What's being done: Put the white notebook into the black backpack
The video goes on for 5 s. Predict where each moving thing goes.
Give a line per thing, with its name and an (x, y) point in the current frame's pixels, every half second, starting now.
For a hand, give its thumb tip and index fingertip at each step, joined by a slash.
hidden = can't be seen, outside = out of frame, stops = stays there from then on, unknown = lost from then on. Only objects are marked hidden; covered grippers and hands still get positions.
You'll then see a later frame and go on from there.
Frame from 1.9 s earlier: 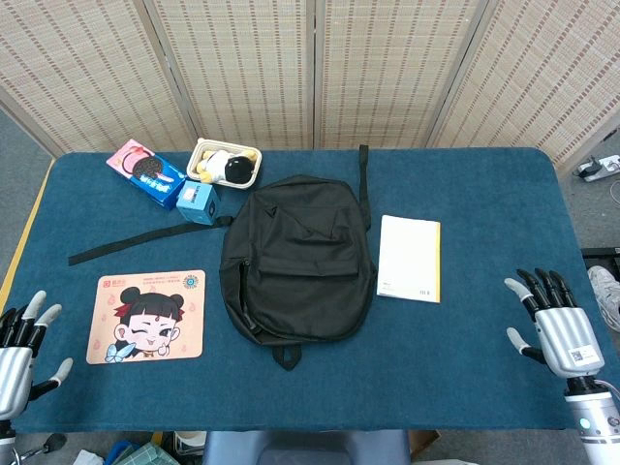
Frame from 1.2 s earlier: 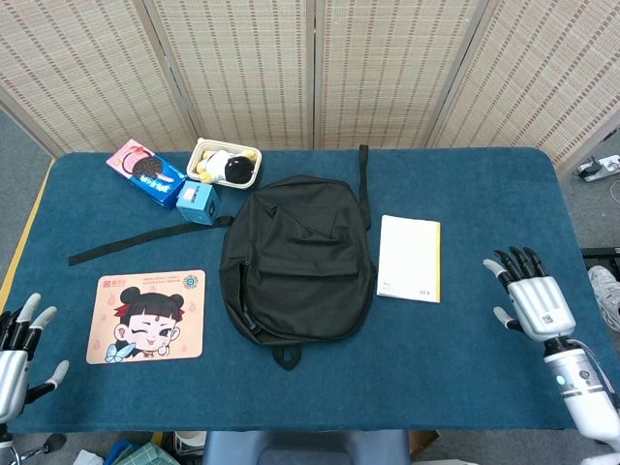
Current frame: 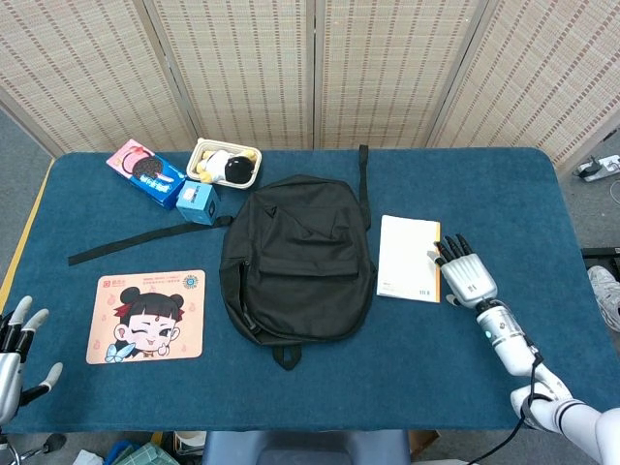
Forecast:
white notebook: (409, 259) (407, 258) (403, 254) (397, 250) (391, 242) (387, 235) (388, 235) (392, 236) (410, 236) (429, 229) (473, 222)
left hand: (60, 365)/(46, 311) (57, 366)/(45, 312) (57, 367)/(43, 313) (57, 367)/(44, 313) (58, 367)/(45, 312) (60, 365)/(46, 310) (59, 363)/(44, 310) (55, 363)/(41, 309) (58, 345)/(48, 291) (106, 320)/(115, 267) (184, 327)/(209, 286)
right hand: (449, 297)/(429, 253) (435, 295)/(414, 256) (427, 294)/(405, 255) (419, 288)/(400, 255) (410, 277)/(399, 253) (400, 264)/(391, 245) (398, 263)/(390, 244) (401, 264)/(392, 244) (415, 260)/(406, 239) (445, 249)/(441, 230) (490, 246)/(486, 224)

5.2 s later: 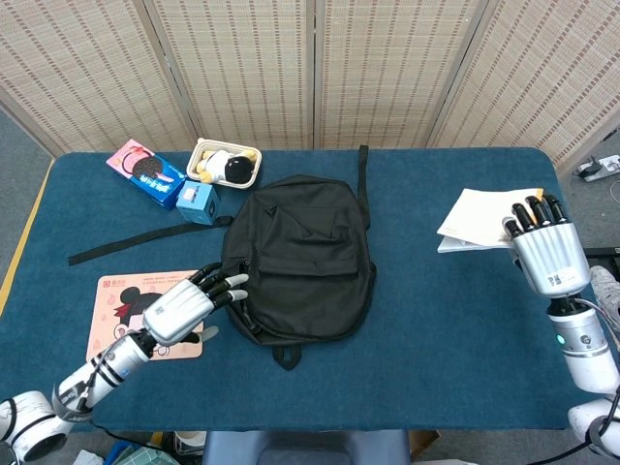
white notebook: (490, 220) (493, 222) (494, 223) (493, 225) (496, 225) (493, 225) (479, 233) (437, 258) (395, 288) (356, 318) (324, 311)
left hand: (216, 329)/(246, 294) (244, 328)/(273, 296) (261, 325)/(287, 293) (258, 324)/(281, 294) (262, 318)/(273, 299) (270, 310)/(274, 299) (272, 293)/(273, 283) (267, 267)/(265, 257) (264, 248)/(260, 239) (263, 236)/(257, 228) (259, 233)/(254, 227)
right hand: (508, 244)/(505, 222) (510, 246)/(507, 223) (511, 247)/(508, 223) (510, 249)/(508, 226) (513, 248)/(511, 225) (511, 248)/(509, 225) (499, 258)/(497, 235) (469, 288)/(464, 267) (435, 318)/(427, 298) (400, 345)/(389, 327) (356, 329)/(345, 311)

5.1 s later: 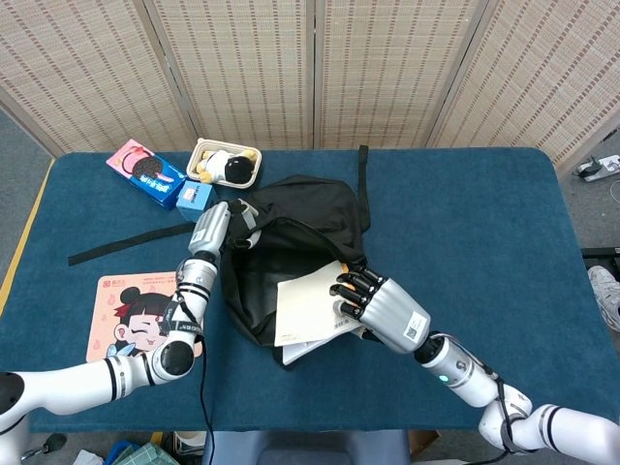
white notebook: (318, 308) (303, 296) (300, 291) (297, 286) (291, 280) (289, 277) (290, 276) (292, 277) (293, 278) (293, 278) hidden
left hand: (259, 232)/(253, 227) (255, 231)/(249, 224) (251, 230)/(245, 224) (249, 231)/(242, 226) (247, 232)/(241, 226) (245, 232)/(239, 226) (244, 232)/(238, 227) (246, 240)/(240, 233) (246, 254)/(242, 226) (233, 273)/(231, 214) (195, 286)/(190, 221)
right hand: (347, 325)/(336, 306) (328, 312)/(317, 293) (324, 307)/(313, 289) (322, 303)/(312, 285) (316, 299)/(306, 280) (311, 296)/(301, 277) (319, 298)/(306, 274) (347, 309)/(330, 280) (387, 319)/(369, 287) (414, 316)/(399, 281) (449, 307)/(437, 274)

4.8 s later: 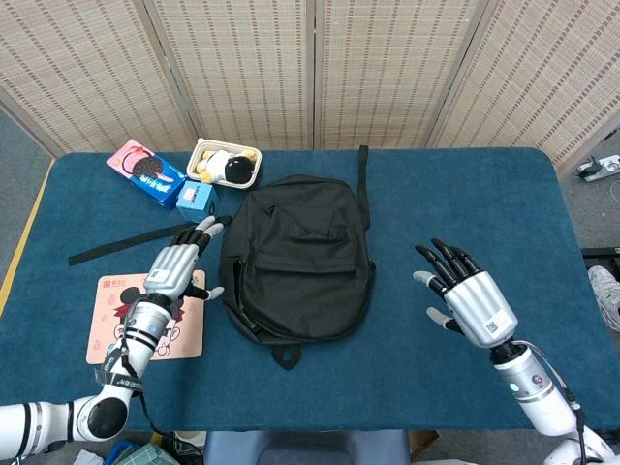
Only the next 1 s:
left hand: (222, 290)/(222, 226) (155, 281)/(141, 215) (98, 317)/(76, 255)
right hand: (428, 311)/(415, 275) (480, 301)/(472, 273) (530, 317)/(526, 298)

